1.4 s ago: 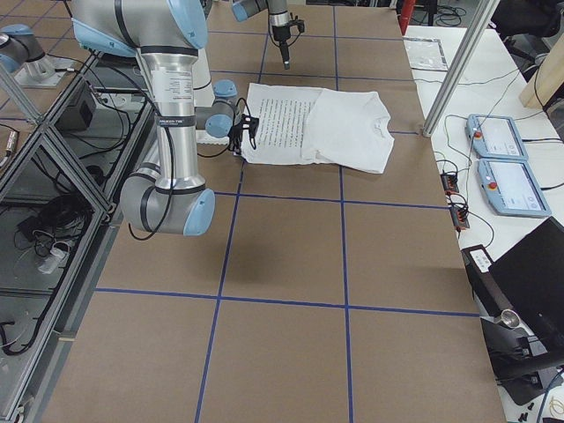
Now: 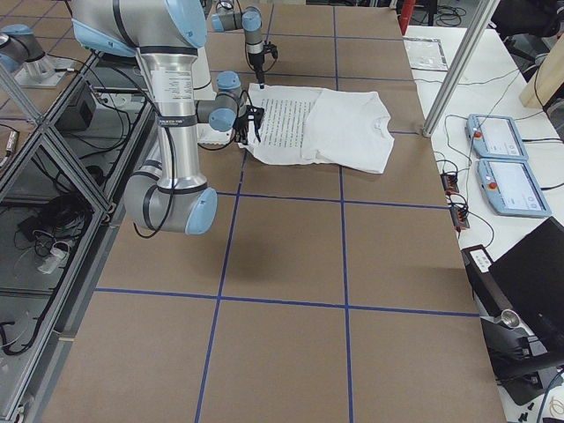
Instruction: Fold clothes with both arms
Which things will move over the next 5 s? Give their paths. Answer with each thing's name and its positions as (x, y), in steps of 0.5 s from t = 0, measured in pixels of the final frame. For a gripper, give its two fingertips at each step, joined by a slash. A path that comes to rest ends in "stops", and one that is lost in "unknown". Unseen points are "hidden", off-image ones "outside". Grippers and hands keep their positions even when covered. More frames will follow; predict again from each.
white printed T-shirt: (319, 127) (319, 127) (319, 127) (319, 127) (319, 127) (319, 127) (319, 127) (319, 126) (318, 125) (315, 123) (308, 122)
robot's left gripper: (258, 79)/(261, 89) (255, 81)/(257, 90) (255, 85)/(257, 90) (255, 86)/(256, 90) (254, 86)/(255, 90) (253, 86)/(254, 90) (253, 87)/(253, 89) (250, 84)/(250, 85) (247, 76)/(247, 76) (239, 65)/(239, 65) (227, 56)/(227, 57)
robot's right gripper: (246, 144)/(245, 144) (247, 144)/(246, 144) (248, 144)/(248, 144) (249, 144)/(248, 144) (249, 144)/(248, 144) (249, 144)/(249, 144) (249, 144)/(249, 144) (251, 144)/(251, 144) (248, 137)/(248, 138) (236, 125)/(236, 126) (220, 112)/(220, 113)

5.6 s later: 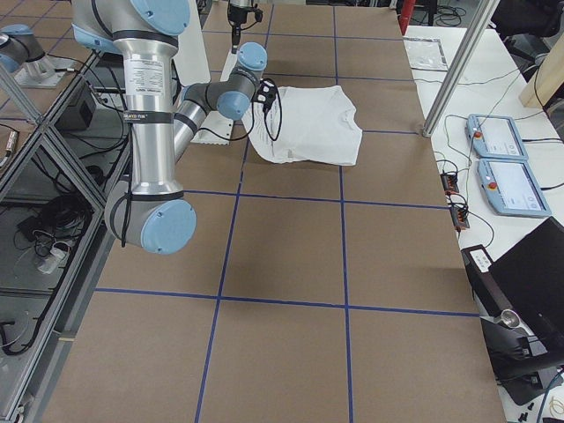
white printed T-shirt: (300, 121) (307, 121) (313, 122) (317, 122) (320, 122) stops
robot's left gripper: (233, 54)/(233, 54) (261, 55)/(261, 55) (287, 49)/(287, 49) (303, 57)/(303, 57) (319, 63)/(319, 64) (328, 73)/(328, 73) (334, 72)/(334, 72) (337, 74)/(337, 74) (338, 75)/(338, 76) (336, 72)/(340, 77) (335, 67)/(340, 74)
robot's right gripper: (237, 113)/(236, 113) (273, 120)/(273, 121) (302, 120)/(302, 121) (324, 124)/(323, 125) (342, 130)/(342, 131) (352, 138)/(352, 139) (357, 138)/(356, 138) (358, 139)/(358, 140) (352, 142)/(352, 143) (351, 139)/(350, 148) (329, 142)/(326, 160)

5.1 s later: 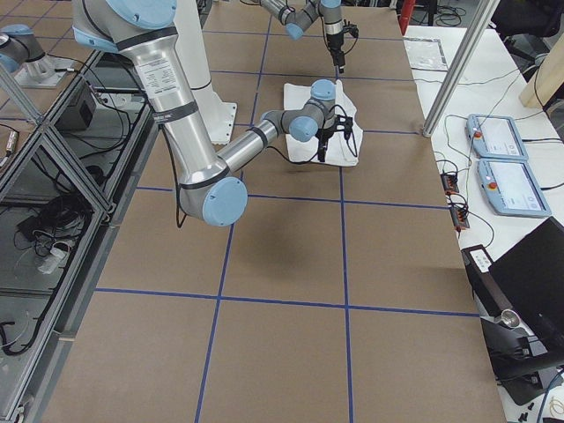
white printed T-shirt: (323, 125) (323, 125) (323, 125) (323, 125) (318, 133) (313, 142) (290, 152) (270, 162) (264, 163) (258, 165) (255, 166)
robot's left gripper: (335, 66)/(340, 74) (333, 59)/(338, 66) (332, 57)/(337, 64) (332, 57)/(337, 63) (333, 56)/(338, 63) (333, 55)/(338, 61) (332, 54)/(337, 60) (333, 53)/(338, 60) (333, 53)/(338, 60) (323, 64)/(326, 71) (292, 87)/(295, 95)
robot's right gripper: (325, 144)/(322, 161) (297, 148)/(292, 164) (297, 152)/(293, 167) (295, 155)/(294, 162) (294, 156)/(294, 157) (284, 168)/(284, 169) (247, 178)/(247, 179) (209, 172)/(209, 173) (193, 168)/(193, 170) (218, 148)/(215, 161) (256, 124)/(251, 143)

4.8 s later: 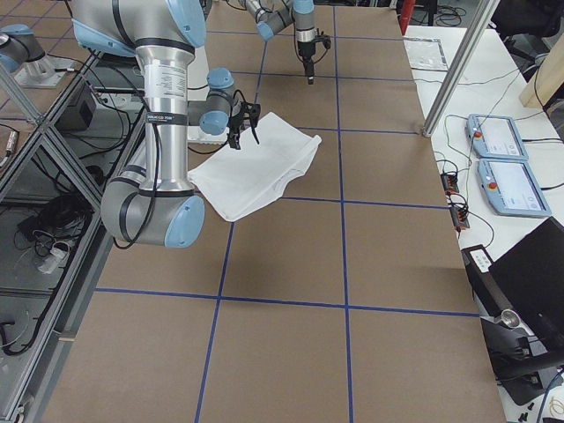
white printed T-shirt: (255, 166) (255, 166) (255, 166) (255, 166) (255, 166) (255, 166) (260, 161) (267, 155) (285, 148) (305, 141) (324, 134)
robot's left gripper: (307, 77)/(310, 84) (277, 98)/(280, 106) (271, 109)/(274, 117) (272, 113)/(274, 120) (271, 114)/(273, 120) (270, 115)/(272, 120) (270, 117)/(270, 117) (288, 109)/(288, 109) (323, 98)/(324, 98) (350, 103)/(350, 103) (370, 104)/(371, 104)
robot's right gripper: (242, 131)/(238, 149) (266, 121)/(261, 140) (270, 120)/(265, 139) (272, 120)/(267, 140) (272, 121)/(267, 140) (273, 121)/(268, 140) (274, 122)/(268, 141) (275, 123)/(270, 142) stops

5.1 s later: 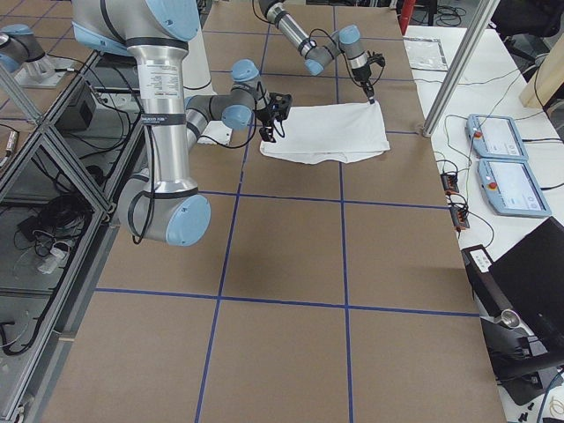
robot's left gripper: (372, 104)/(372, 104) (376, 103)/(378, 106) (375, 93)/(379, 99) (353, 76)/(355, 81) (337, 62)/(339, 67) stops
robot's right gripper: (280, 123)/(274, 142) (281, 124)/(276, 143) (291, 126)/(285, 144) (299, 129)/(298, 144) (313, 135)/(315, 146) (313, 139)/(316, 150) (310, 140)/(313, 151) (308, 142)/(311, 153) (306, 144)/(308, 155) stops

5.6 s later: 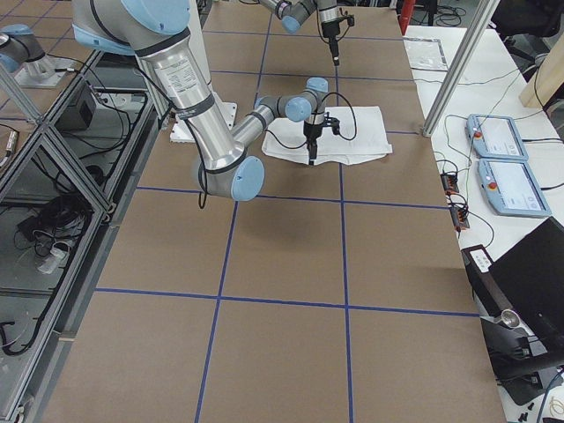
robot's left gripper: (335, 62)/(336, 67) (334, 64)/(335, 68) (332, 66)/(333, 70) (328, 68)/(330, 72) (299, 81)/(303, 84) (272, 100)/(278, 106) (270, 107)/(276, 113) (271, 110)/(275, 114) stops
robot's right gripper: (308, 153)/(310, 165) (308, 154)/(310, 166) (309, 160)/(312, 172) (309, 150)/(313, 164) (307, 137)/(310, 152) (303, 130)/(305, 146) stops

